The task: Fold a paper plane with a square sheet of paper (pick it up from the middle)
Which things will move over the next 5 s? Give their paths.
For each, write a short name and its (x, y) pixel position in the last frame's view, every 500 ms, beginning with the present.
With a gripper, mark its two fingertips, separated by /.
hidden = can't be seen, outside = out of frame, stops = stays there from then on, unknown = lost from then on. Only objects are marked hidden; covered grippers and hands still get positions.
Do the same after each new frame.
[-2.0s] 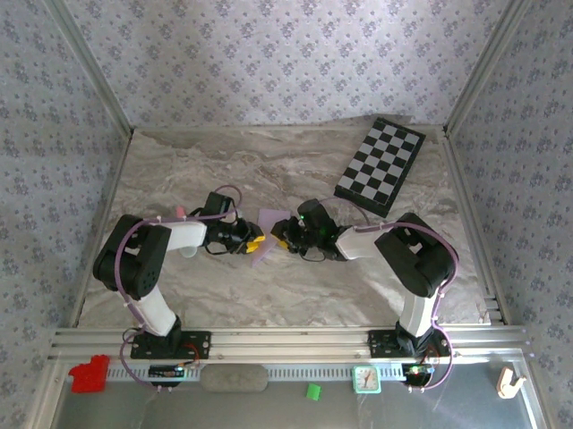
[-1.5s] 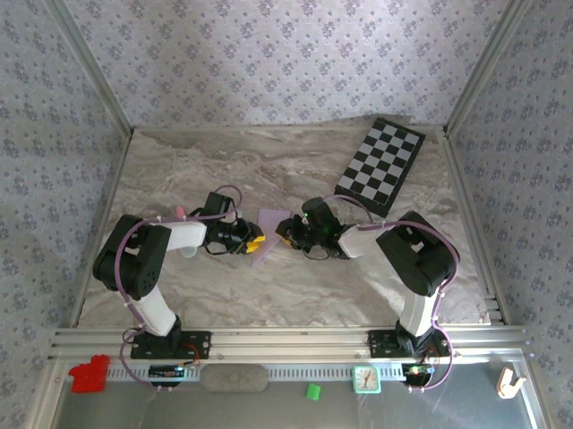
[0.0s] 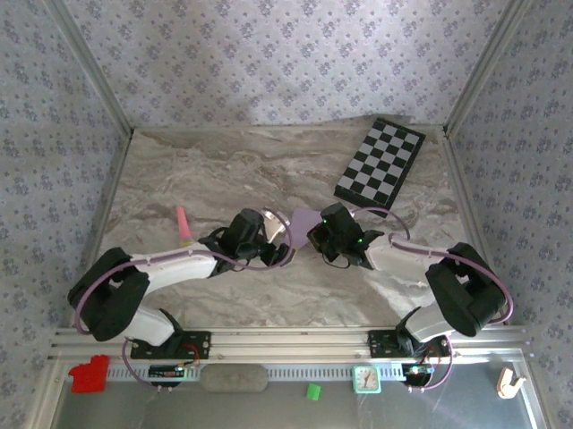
robot's left gripper: (277, 235)/(293, 249) (287, 244)/(296, 257) (289, 243)/(295, 251) (290, 246)/(293, 250) (290, 248)/(291, 248) (287, 247)/(287, 247) (288, 250)/(288, 250) (290, 243)/(290, 243) stops
robot's right gripper: (311, 237)/(311, 237) (311, 236)/(311, 236) (309, 236)/(310, 238) (309, 232)/(316, 245) (316, 218)/(327, 236) (321, 217)/(334, 234) (322, 220)/(336, 236) (319, 226)/(334, 239) (304, 230)/(322, 239) (296, 227)/(314, 235) (297, 227)/(314, 236)

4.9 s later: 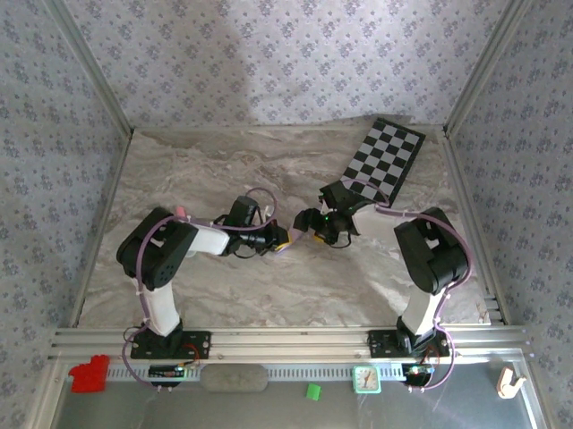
robot's left gripper: (291, 241)/(292, 241) (289, 245)/(291, 243) (288, 244)/(291, 241) (282, 246)/(287, 242) (276, 241)/(284, 236) (272, 248)/(282, 247) (274, 251)/(283, 251) stops
robot's right gripper: (297, 228)/(313, 236) (297, 228)/(314, 237) (296, 230)/(314, 237) (296, 230)/(314, 238) (295, 230)/(314, 237) (294, 230)/(314, 238) (295, 231)/(314, 238) (294, 230)/(314, 238) (293, 230)/(313, 237) (299, 228)/(316, 235) (284, 233)/(289, 236)

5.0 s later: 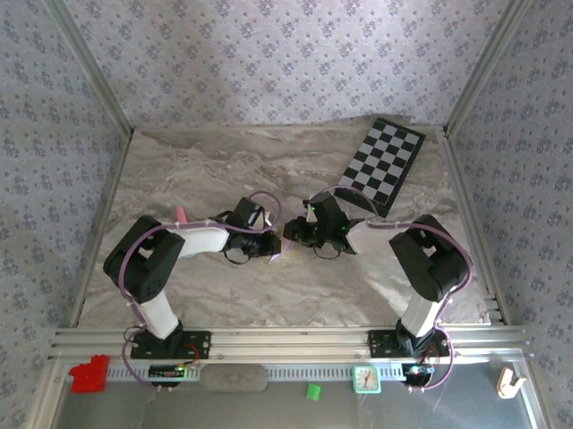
robot's left gripper: (275, 252)/(280, 251) (275, 252)/(280, 251) (275, 252)/(280, 251) (275, 252)/(280, 251) (271, 245)/(277, 244) (278, 252)/(280, 252) (280, 251)/(282, 251) (280, 252)/(281, 252) (278, 256)/(278, 256) (265, 272)/(266, 272) (275, 249)/(276, 249)

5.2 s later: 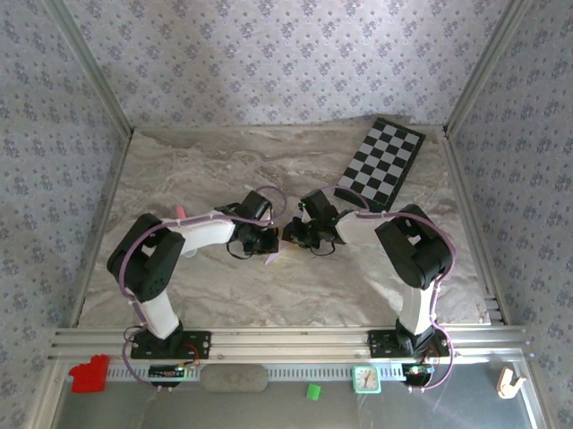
robot's left gripper: (276, 251)/(276, 250) (275, 254)/(275, 254) (275, 254)/(275, 254) (275, 254)/(275, 254) (282, 245)/(283, 245) (281, 246)/(281, 246) (281, 247)/(281, 247) (281, 247)/(281, 247) (263, 218)/(276, 214) (207, 217)/(235, 207) (192, 219)/(221, 209)
robot's right gripper: (284, 239)/(288, 241) (286, 235)/(290, 236) (290, 228)/(294, 229) (292, 228)/(296, 229) (292, 228)/(296, 229) (292, 227)/(296, 228) (293, 231)/(296, 231) (312, 212)/(315, 214) (318, 205)/(328, 208) (289, 220)/(310, 224) (284, 228)/(303, 235)

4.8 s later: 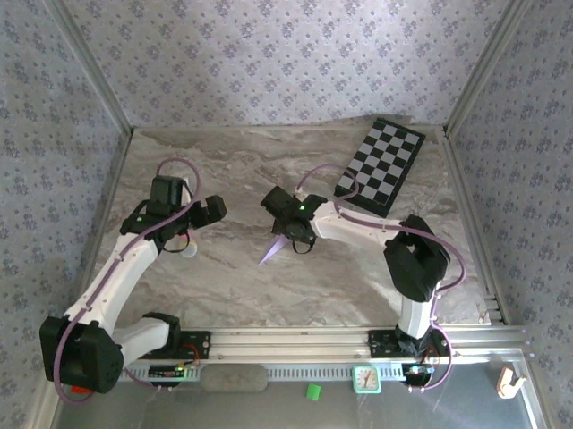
purple folded paper: (285, 235) (285, 235) (283, 238) (263, 228) (245, 232) (253, 241) stops
robot's left gripper: (192, 218)/(220, 207) (193, 221)/(222, 210) (194, 221)/(222, 211) (191, 223)/(217, 210) (207, 228)/(226, 216) (229, 244)/(244, 234) (241, 250)/(252, 244) (247, 247)/(255, 242) (242, 250)/(255, 245) (249, 252)/(258, 249) (252, 255)/(260, 253)
robot's right gripper: (284, 226)/(306, 232) (285, 233)/(300, 238) (295, 238)/(297, 239) (271, 218)/(271, 218) (254, 228)/(255, 228) (263, 238)/(266, 239) stops

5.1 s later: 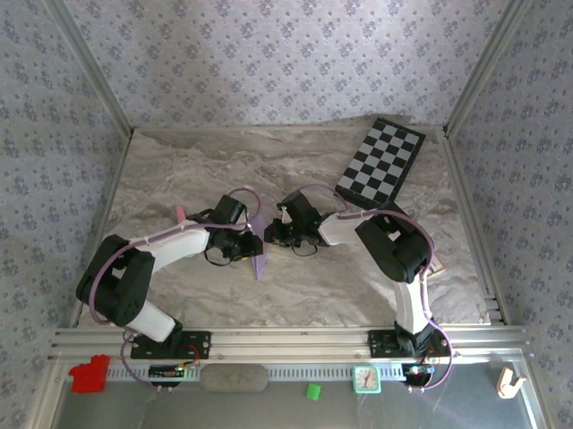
purple folded paper: (257, 242) (258, 244) (260, 240) (264, 224) (269, 200) stops
robot's left gripper: (253, 255)/(261, 253) (256, 254)/(262, 253) (257, 254)/(258, 253) (260, 217)/(260, 217) (263, 203)/(264, 204) (260, 208)/(265, 208) (257, 209)/(266, 210) (254, 209)/(266, 210) (253, 207)/(270, 207) stops
robot's right gripper: (266, 238)/(268, 239) (266, 238)/(268, 239) (266, 235)/(273, 237) (312, 210)/(331, 216) (337, 210)/(357, 218) stops

